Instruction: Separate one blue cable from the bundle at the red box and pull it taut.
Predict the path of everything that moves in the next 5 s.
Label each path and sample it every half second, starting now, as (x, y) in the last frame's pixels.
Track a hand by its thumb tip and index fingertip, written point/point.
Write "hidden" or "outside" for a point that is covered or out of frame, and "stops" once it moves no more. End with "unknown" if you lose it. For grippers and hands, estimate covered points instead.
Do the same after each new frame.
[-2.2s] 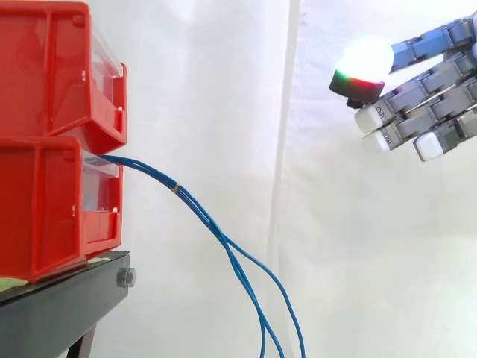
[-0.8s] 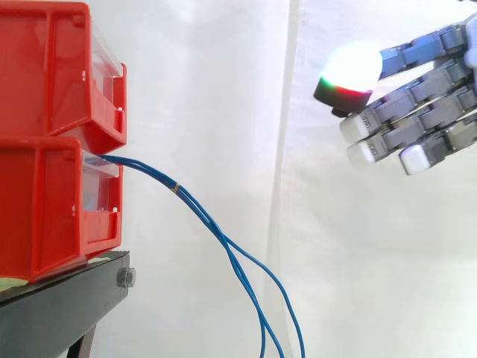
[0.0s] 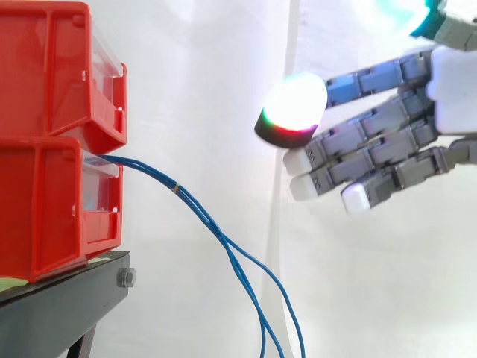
five-fingered robot hand: (380, 11)/(289, 109) (348, 59)/(269, 147) (309, 116)/(238, 196) (262, 183)/(195, 259) (241, 210)/(172, 290) (239, 186)/(170, 261) (226, 192)/(161, 260) (212, 210)/(152, 276) (211, 202)/(159, 264) (210, 188)/(164, 247) (207, 174)/(164, 238)

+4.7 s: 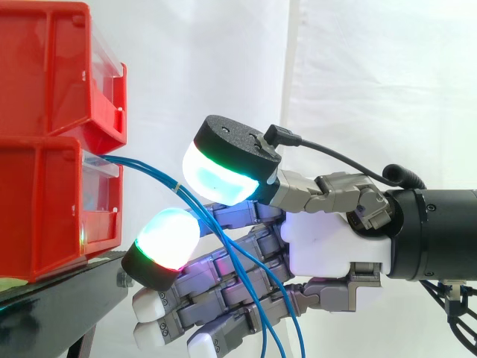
single blue cable: (217, 229) (217, 229) (217, 229) (220, 226) (225, 222) (228, 219) (231, 217) (234, 219) (234, 220) (249, 209) (267, 195)
tied pair of blue cables: (221, 233) (221, 233) (221, 233) (225, 230) (230, 227) (235, 223) (236, 222) (231, 223) (230, 223) (243, 213) (265, 205)
five-fingered robot hand: (209, 182)/(165, 242) (206, 168)/(163, 234) (205, 169)/(166, 232) (200, 169)/(163, 224) (195, 174)/(166, 218) (196, 171)/(166, 213) (197, 169)/(167, 210) (201, 178)/(171, 213) (205, 182)/(174, 215) (221, 176)/(188, 203) (236, 168)/(195, 188)

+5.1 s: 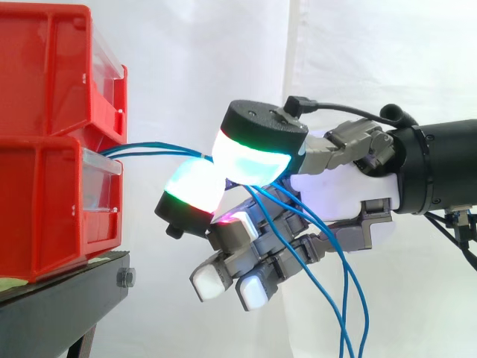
single blue cable: (271, 192) (270, 192) (272, 193) (274, 194) (275, 193) (276, 193) (278, 192) (282, 191) stops
tied pair of blue cables: (269, 204) (267, 203) (274, 204) (280, 204) (285, 204) (288, 204) (292, 204) (292, 200) stops
five-fingered robot hand: (239, 166)/(195, 185) (218, 139)/(198, 186) (231, 155)/(202, 187) (244, 171)/(206, 188) (237, 163)/(206, 187) (226, 150)/(206, 187) (225, 146)/(209, 187) (245, 151)/(213, 186) (218, 119)/(210, 185) (221, 138)/(214, 186) (226, 145)/(215, 186)

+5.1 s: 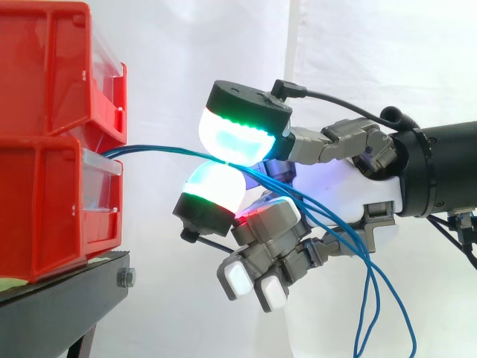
single blue cable: (283, 190) (282, 191) (281, 191) (283, 186) (281, 189) (276, 192) (259, 188) (258, 182) (266, 177) (274, 172) (273, 174)
tied pair of blue cables: (294, 198) (288, 199) (281, 199) (273, 197) (269, 198) (265, 200) (256, 204) (258, 201) (247, 210) (236, 218) (230, 222)
five-fingered robot hand: (227, 145)/(215, 186) (231, 148)/(214, 185) (236, 151)/(213, 184) (243, 148)/(211, 180) (236, 147)/(210, 181) (232, 150)/(208, 181) (253, 168)/(207, 175) (249, 160)/(205, 169) (237, 146)/(205, 169) (226, 131)/(206, 169) (220, 130)/(205, 171)

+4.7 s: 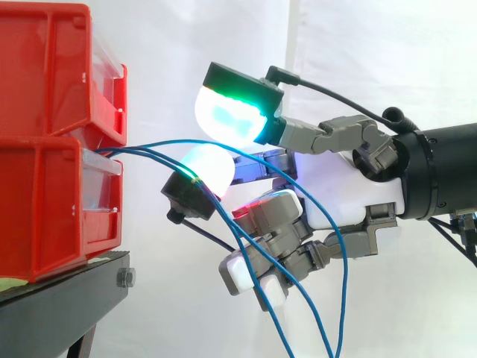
single blue cable: (277, 170) (270, 176) (265, 190) (294, 186) (322, 160) (347, 129) (346, 119) (345, 108) (344, 100) stops
five-fingered robot hand: (221, 125)/(206, 169) (219, 133)/(205, 172) (221, 149)/(209, 186) (267, 158)/(258, 197) (312, 138)/(303, 178) (354, 112)/(343, 151) (350, 100)/(337, 140) (347, 88)/(331, 130) (344, 79)/(326, 121) stops

